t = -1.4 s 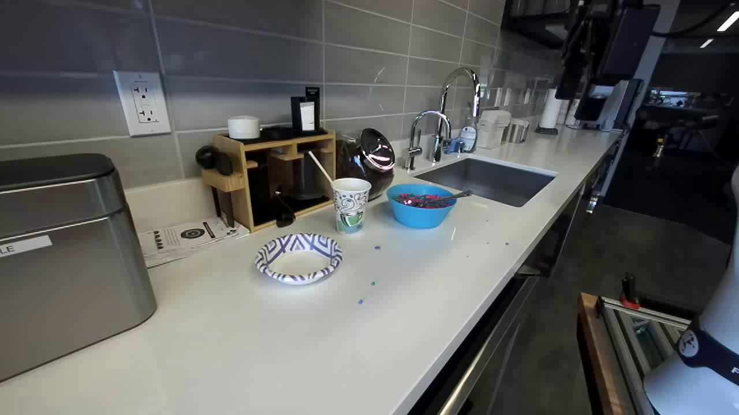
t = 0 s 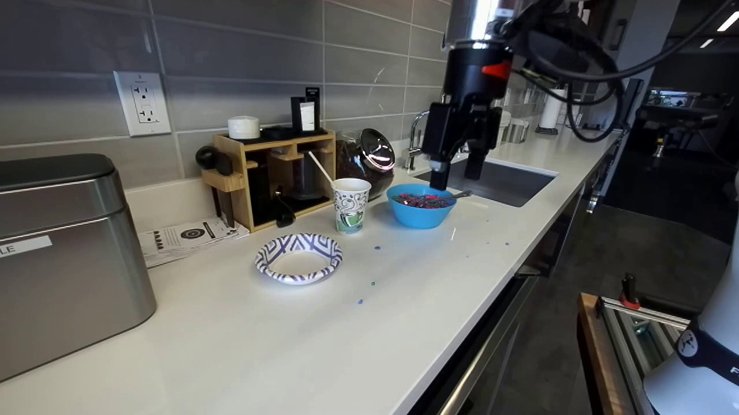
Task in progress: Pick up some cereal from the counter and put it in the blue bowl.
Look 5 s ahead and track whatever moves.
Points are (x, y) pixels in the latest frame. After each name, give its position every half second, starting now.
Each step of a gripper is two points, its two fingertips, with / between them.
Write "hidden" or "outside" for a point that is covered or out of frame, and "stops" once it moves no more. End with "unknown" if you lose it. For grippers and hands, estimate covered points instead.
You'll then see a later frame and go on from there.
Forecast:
gripper: (470, 180)/(439, 190) (446, 220)/(410, 233) (445, 218)/(408, 231) (416, 241)/(378, 257) (407, 267)/(371, 289) (384, 284)/(357, 301) (377, 292)/(354, 307) (364, 302)/(359, 306) (365, 301)/(360, 305) (361, 297)/(359, 298) (391, 235)/(389, 235)

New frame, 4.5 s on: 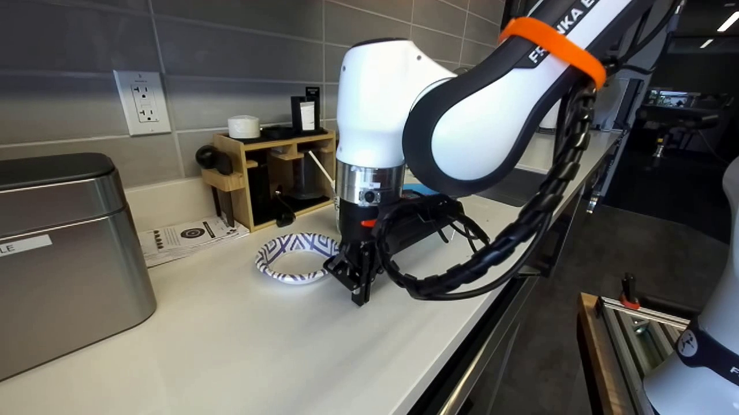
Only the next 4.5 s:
gripper: (361, 299)/(359, 300) (388, 237)/(387, 238) (402, 224)/(400, 224) (426, 178)/(424, 178) (452, 165)/(450, 165) (455, 160)/(454, 160) (439, 164)/(430, 164) (437, 171)/(406, 173) (442, 178)/(402, 187) (452, 177)/(414, 188)

